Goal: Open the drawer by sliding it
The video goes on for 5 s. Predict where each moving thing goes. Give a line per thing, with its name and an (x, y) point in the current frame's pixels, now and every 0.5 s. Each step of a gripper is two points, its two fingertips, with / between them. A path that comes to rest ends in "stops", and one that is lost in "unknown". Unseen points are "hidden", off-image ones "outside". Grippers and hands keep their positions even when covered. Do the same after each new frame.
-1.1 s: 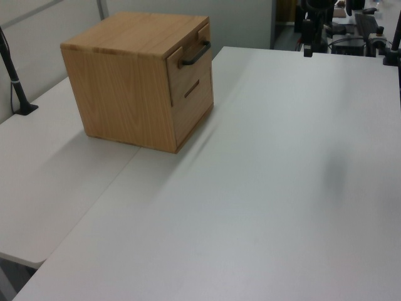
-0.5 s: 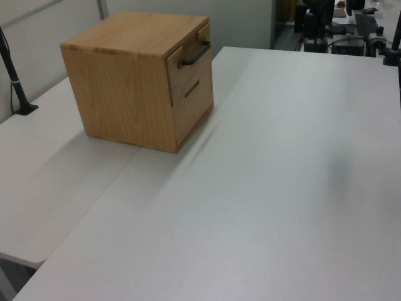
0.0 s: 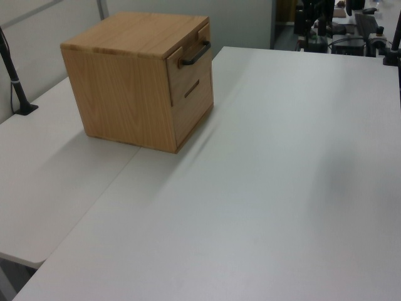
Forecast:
wooden drawer with black handle: (157, 60) (157, 60) (157, 60) (157, 60) (157, 60) (157, 60) (157, 60) (157, 60) (165, 61) (184, 64) (196, 65)
gripper: (321, 36)/(304, 48) (307, 41)/(280, 46) (270, 47)/(242, 37) (236, 51)/(214, 32) (216, 57)/(201, 38) (207, 59)/(200, 49) (204, 60)/(198, 52) (202, 57)/(199, 53) (211, 58)/(208, 54) (232, 61)/(229, 57) (246, 64)/(243, 59)

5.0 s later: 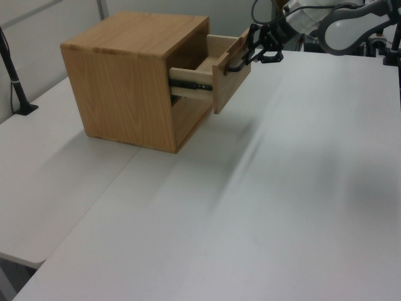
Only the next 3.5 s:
wooden drawer with black handle: (195, 65) (200, 66) (206, 66) stops
gripper: (246, 63)/(242, 59) (250, 64)/(247, 60) (257, 65)/(253, 61) (278, 70)/(257, 53) (292, 53)/(266, 39) (315, 38)/(283, 35) (320, 35)/(299, 45) (324, 41)/(309, 56)

